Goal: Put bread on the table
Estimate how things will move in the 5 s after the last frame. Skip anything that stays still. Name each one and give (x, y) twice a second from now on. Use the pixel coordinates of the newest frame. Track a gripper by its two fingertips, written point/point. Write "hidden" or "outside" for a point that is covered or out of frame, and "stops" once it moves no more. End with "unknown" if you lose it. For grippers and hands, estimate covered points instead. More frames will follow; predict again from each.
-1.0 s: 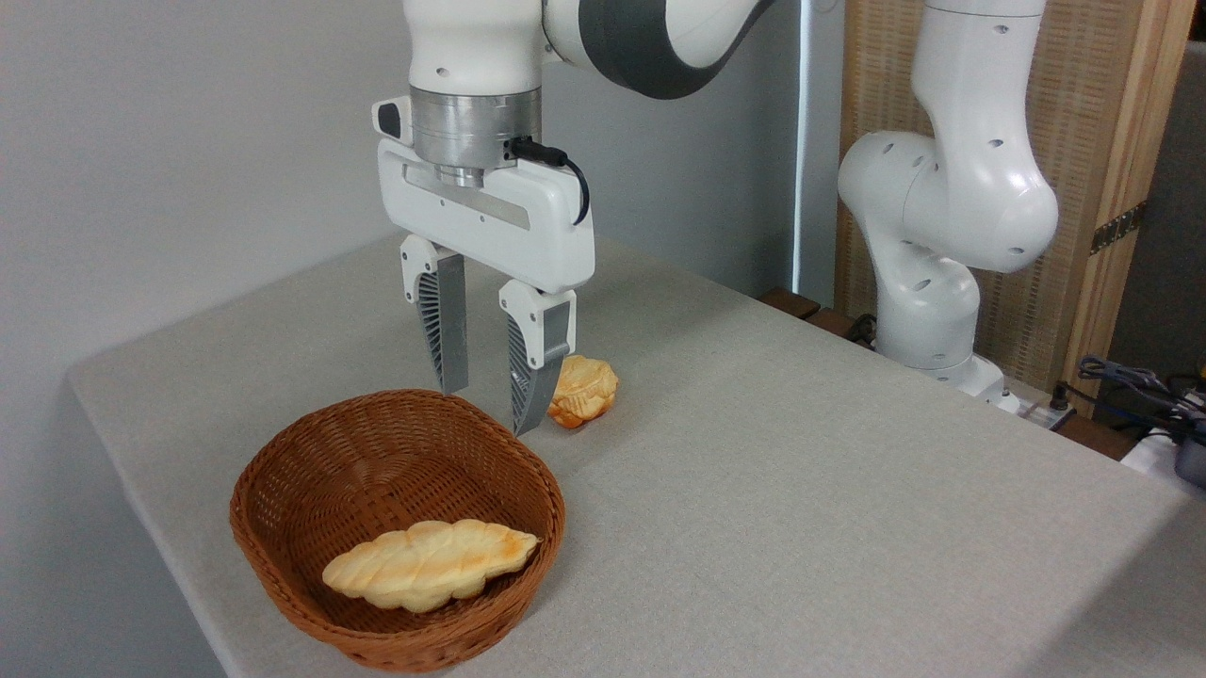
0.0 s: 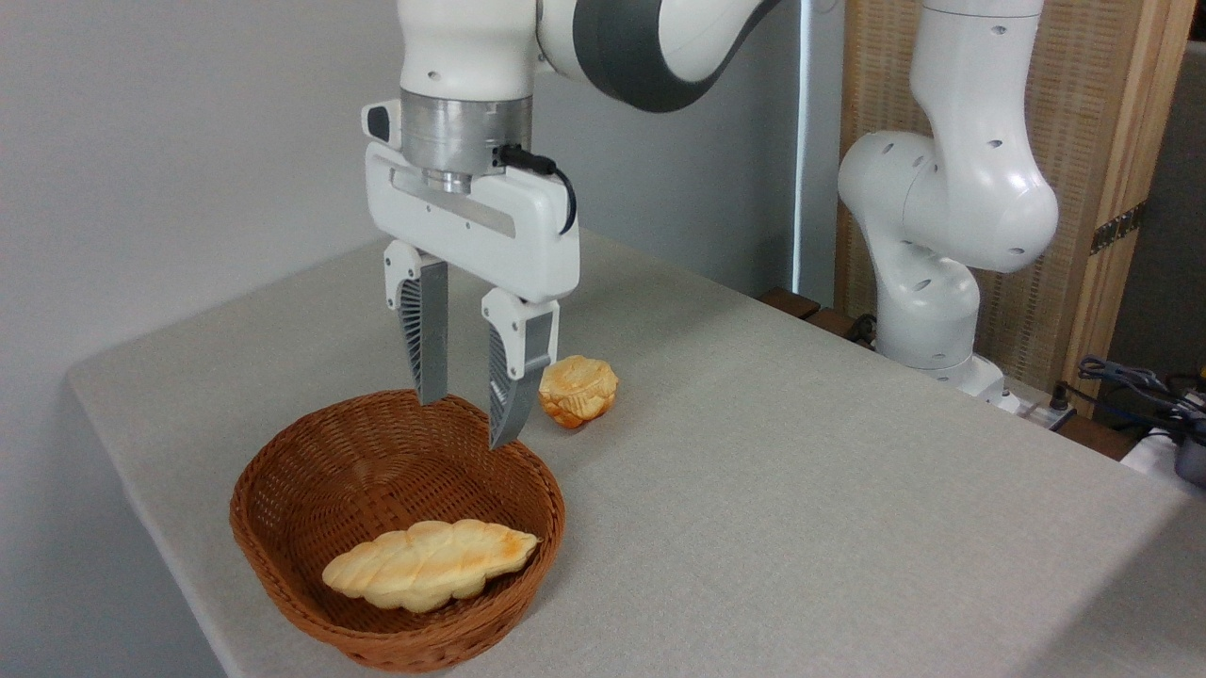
long golden bread: (428, 563) (428, 563) (428, 563) (424, 565) (422, 557) (420, 531) (419, 506) (469, 466) (554, 417) (617, 399) (635, 414)
robot gripper: (428, 403)/(496, 448) (421, 468)/(467, 516) (415, 533)/(439, 584) (418, 548)/(433, 590) (420, 546)/(430, 581) (419, 519)/(431, 550) (419, 491)/(431, 519) (467, 452)/(482, 478) (549, 406)/(566, 430) (595, 376)/(620, 406) (574, 375)/(608, 417)

